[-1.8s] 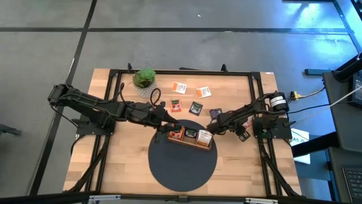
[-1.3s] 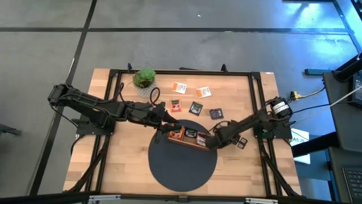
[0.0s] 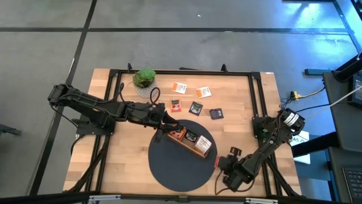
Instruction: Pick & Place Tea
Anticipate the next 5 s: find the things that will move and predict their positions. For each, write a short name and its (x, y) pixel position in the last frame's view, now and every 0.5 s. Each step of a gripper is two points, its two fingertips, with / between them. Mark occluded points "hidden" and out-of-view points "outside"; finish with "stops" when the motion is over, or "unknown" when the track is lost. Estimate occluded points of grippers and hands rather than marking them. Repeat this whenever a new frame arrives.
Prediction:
red tea packet: (219, 162) (219, 171) (218, 181) stops
robot's left gripper: (179, 124)/(179, 129) (182, 142)/(181, 147) (193, 174)/(191, 180) (206, 179)/(205, 185) (217, 176)/(216, 182) (217, 175)/(216, 181) (217, 176)/(216, 182) (217, 177)/(217, 183) (214, 179)/(214, 184) stops
robot's right gripper: (225, 168)/(227, 162) (229, 175)/(227, 169) (224, 184)/(223, 178) (221, 187)/(220, 181) (226, 197)/(227, 191) (228, 185)/(231, 181) (226, 180)/(228, 176) (226, 182)/(229, 179) (225, 183)/(228, 180) (223, 187)/(227, 185) (225, 184)/(225, 184)

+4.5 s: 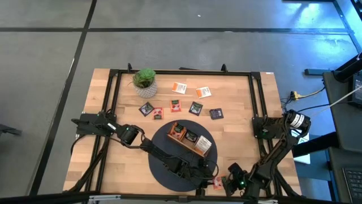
red tea packet: (219, 182) (218, 182) (206, 161) (194, 140) (179, 133) (177, 133) stops
robot's left gripper: (214, 178)/(214, 184) (214, 179)/(214, 184) (208, 157)/(207, 163) (172, 140)/(171, 147) (161, 140)/(160, 147) (157, 138)/(156, 145) (158, 137)/(156, 143) stops
robot's right gripper: (223, 187)/(227, 185) (225, 184)/(225, 184) (227, 175)/(227, 175) (205, 141)/(205, 141) (185, 131)/(185, 131) (182, 133)/(182, 133) (181, 129)/(181, 129) (181, 132)/(181, 132) (180, 133)/(180, 132) (182, 146)/(183, 142) (197, 165)/(198, 160)

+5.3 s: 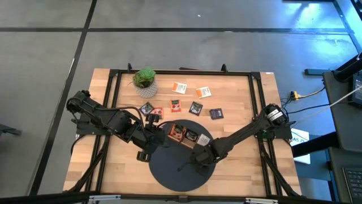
wooden tea organizer: (189, 139) (190, 135) (190, 133) (190, 133) (187, 133) (182, 133) stops
red tea packet: (176, 133) (176, 133) (176, 132) (176, 132) hidden hidden (166, 131) stops
robot's left gripper: (161, 137)/(159, 144) (163, 138)/(161, 145) (162, 138)/(161, 145) (162, 138)/(161, 145) (162, 138)/(161, 145) (166, 137)/(164, 144) (197, 126)/(196, 131) (207, 105)/(207, 110) (210, 110)/(211, 114) (212, 111)/(213, 115) (212, 113)/(213, 117)
robot's right gripper: (202, 165)/(204, 161) (202, 153)/(204, 149) (200, 150)/(203, 146) (220, 138)/(222, 134) (203, 135)/(206, 132) (211, 124)/(214, 121) (214, 116)/(218, 114) (223, 107)/(226, 105) (219, 111)/(222, 110) (217, 112)/(220, 112) (220, 112)/(223, 112)

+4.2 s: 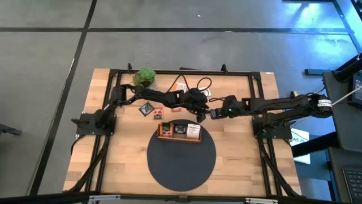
dark purple tea packet: (216, 114) (216, 114) (216, 114) (215, 114) (215, 116) (215, 117) (214, 119) (214, 121) (211, 124) (207, 126) (201, 127)
robot's left gripper: (210, 109)/(211, 113) (212, 113)/(213, 117) (211, 114)/(212, 118) (211, 114)/(211, 118) (211, 115)/(211, 119) (213, 104)/(212, 108) (212, 99)/(210, 105) (208, 108)/(205, 115) (207, 117)/(204, 124) (206, 125)/(203, 131) (205, 128)/(204, 128)
robot's right gripper: (219, 113)/(222, 112) (218, 113)/(221, 113) (220, 114)/(224, 114) (218, 117)/(222, 117) (220, 118)/(221, 118) (219, 118)/(219, 118) (215, 119)/(215, 119) (215, 117)/(215, 117) (211, 126)/(211, 126) stops

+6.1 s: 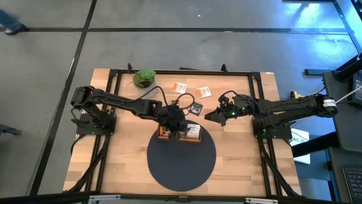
robot's left gripper: (184, 130)/(184, 130) (182, 127)/(182, 127) (181, 126)/(181, 126) (181, 127)/(181, 128) (182, 118)/(182, 119) (184, 108)/(184, 109) stops
robot's right gripper: (204, 118)/(205, 116) (205, 120)/(206, 118) (205, 120)/(206, 118) (205, 119)/(206, 117) (204, 113)/(206, 110) (203, 110)/(206, 108) (197, 107)/(200, 104) (198, 108)/(200, 105) (201, 106)/(201, 106) (199, 108)/(200, 106) (199, 110)/(201, 106)

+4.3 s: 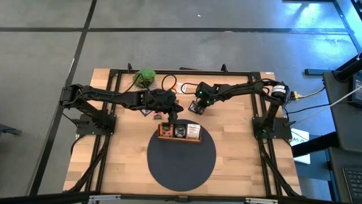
black tea packet: (196, 108) (196, 108) (197, 109) (198, 110) (198, 106) (193, 110) (185, 121) (179, 130) (179, 130) (179, 130) hidden
robot's left gripper: (184, 109)/(184, 110) (184, 109)/(184, 110) (184, 110)/(184, 112) (184, 111)/(184, 113) (180, 114)/(180, 115) (173, 118)/(174, 119) (165, 125)/(166, 127) (162, 129)/(163, 131) stops
robot's right gripper: (200, 107)/(200, 106) (198, 110)/(201, 106) (200, 110)/(201, 108) (199, 108)/(200, 108) (199, 104)/(199, 103) (196, 110)/(196, 109) (185, 122)/(185, 122) (184, 126)/(184, 126) stops

